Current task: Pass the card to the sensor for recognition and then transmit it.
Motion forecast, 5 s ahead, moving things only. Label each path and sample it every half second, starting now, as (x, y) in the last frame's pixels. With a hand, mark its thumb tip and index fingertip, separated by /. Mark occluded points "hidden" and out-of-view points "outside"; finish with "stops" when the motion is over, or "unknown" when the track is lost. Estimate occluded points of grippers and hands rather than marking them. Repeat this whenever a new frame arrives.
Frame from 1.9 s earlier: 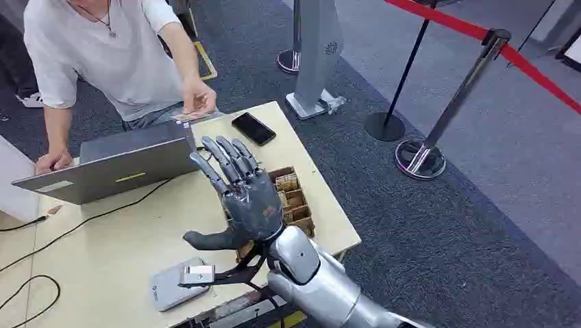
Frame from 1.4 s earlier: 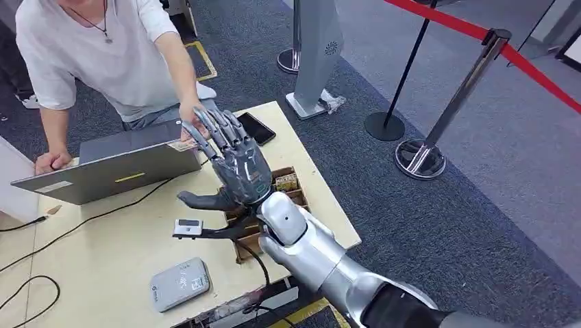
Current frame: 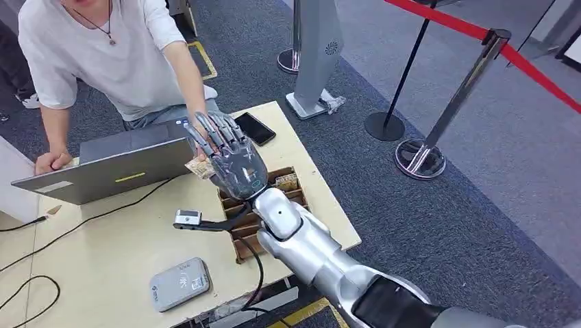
tan printed card: (203, 167) (206, 167) (194, 179) (163, 209) (131, 239) (130, 270) (137, 296) (146, 301) (154, 306) (163, 298) (172, 286)
robot hand: (210, 177)/(183, 123) (206, 174)/(189, 144) (192, 182)/(181, 167) (163, 206)/(154, 192) (133, 231)/(126, 217) (130, 265)/(123, 251) (134, 295)/(126, 280) (143, 296)/(134, 280) (153, 297)/(142, 281) (162, 289)/(151, 273) (171, 279)/(162, 262)
human hand on the left: (54, 167)/(43, 172) (54, 167)/(43, 172) (53, 167)/(43, 172) (53, 166)/(43, 172) (53, 166)/(43, 171) (104, 142)/(97, 149) (157, 117)/(154, 125) (165, 109)/(166, 117) (174, 101)/(177, 109) (177, 99)/(181, 107) (180, 98)/(182, 106)
human hand on the right: (201, 159)/(210, 161) (201, 154)/(211, 158) (193, 143)/(203, 149) (172, 124)/(178, 131) (152, 104)/(154, 113) (158, 94)/(157, 102) (167, 87)/(164, 94) (168, 88)/(163, 92) stops

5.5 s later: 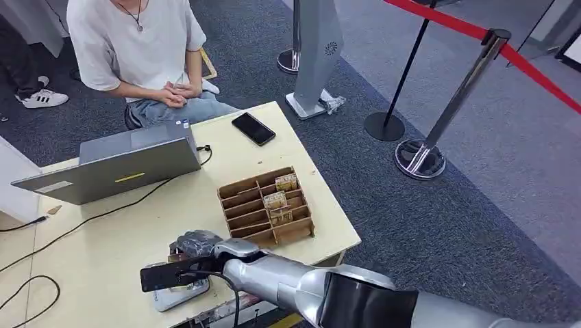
tan printed card: (182, 274) (180, 272) (179, 270) (150, 277) (121, 224) (160, 129) (158, 119) (150, 99) (137, 72) (165, 86) (183, 96)
robot hand: (180, 268)/(172, 252) (178, 269)/(170, 253) (176, 270)/(168, 254) (148, 275)/(140, 260) (121, 219)/(118, 197) (159, 130)/(162, 114) (156, 123)/(151, 106) (152, 132)/(136, 99) (148, 152)/(119, 92) (175, 173)/(153, 116) (204, 191)/(185, 139)
human hand on the left: (182, 97)/(183, 106) (183, 97)/(183, 106) (183, 97)/(183, 106) (183, 97)/(183, 106) (182, 98)/(183, 107) (179, 101)/(181, 109) (162, 107)/(162, 117) (150, 107)/(152, 117) (143, 101)/(148, 111) (166, 96)/(171, 105) (181, 92)/(184, 101)
human hand on the right: (174, 86)/(166, 89) (175, 86)/(166, 88) (175, 86)/(166, 88) (175, 86)/(166, 88) (173, 62)/(163, 74) (167, 50)/(158, 87) (161, 91)/(164, 108) (155, 95)/(162, 103) (150, 72)/(154, 81) (171, 87)/(176, 94) (185, 95)/(189, 101)

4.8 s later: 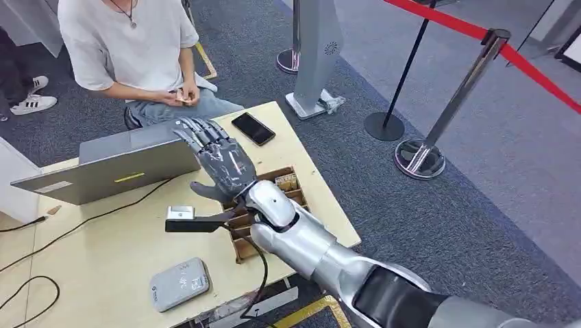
robot hand: (192, 185)/(173, 130) (213, 198)/(195, 147) (221, 206)/(207, 156) (239, 212)/(223, 165) (242, 205)/(229, 173) (244, 202)/(235, 181) (248, 202)/(242, 183) (249, 199)/(244, 181) (246, 193)/(241, 179) (235, 180)/(231, 168) (215, 156)/(212, 143)
human hand on the left: (180, 93)/(184, 102) (181, 93)/(182, 101) (179, 95)/(177, 103) (176, 98)/(175, 106) (177, 99)/(176, 106) (178, 99)/(177, 106) (178, 99)/(177, 106) (178, 99)/(177, 106) (178, 99)/(177, 106) (178, 100)/(177, 108) (177, 104)/(176, 111)
human hand on the right: (184, 96)/(189, 102) (181, 68)/(182, 72) (170, 1)/(163, 0) outside outside outside outside outside outside outside (190, 60)/(193, 70)

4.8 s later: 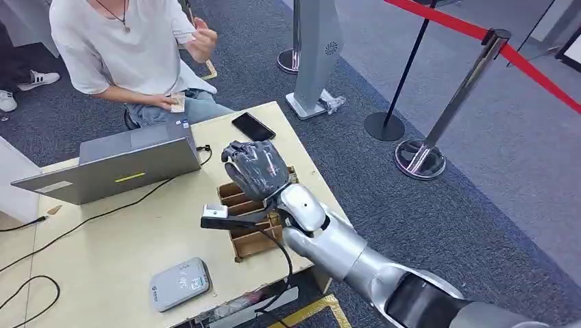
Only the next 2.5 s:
tan printed card: (178, 102) (176, 110) hidden hidden (174, 92) (179, 95)
yellow-brown printed card: hidden (196, 138) hidden (159, 73) (177, 90) (179, 93)
robot hand: (227, 165)/(223, 154) (198, 142)/(195, 126) (169, 141)/(160, 112) (143, 157)/(140, 95) (137, 181)/(129, 131) (155, 185)/(143, 164)
human hand on the left: (178, 101)/(177, 109) (176, 108)/(173, 115) (163, 114)/(162, 122) (154, 107)/(156, 115) (164, 86)/(165, 96) (167, 93)/(163, 109)
human hand on the right: (196, 19)/(197, 30) (182, 122)/(188, 130) (167, 113)/(174, 121) (159, 78)/(161, 86) (180, 85)/(177, 96) (183, 92)/(186, 99)

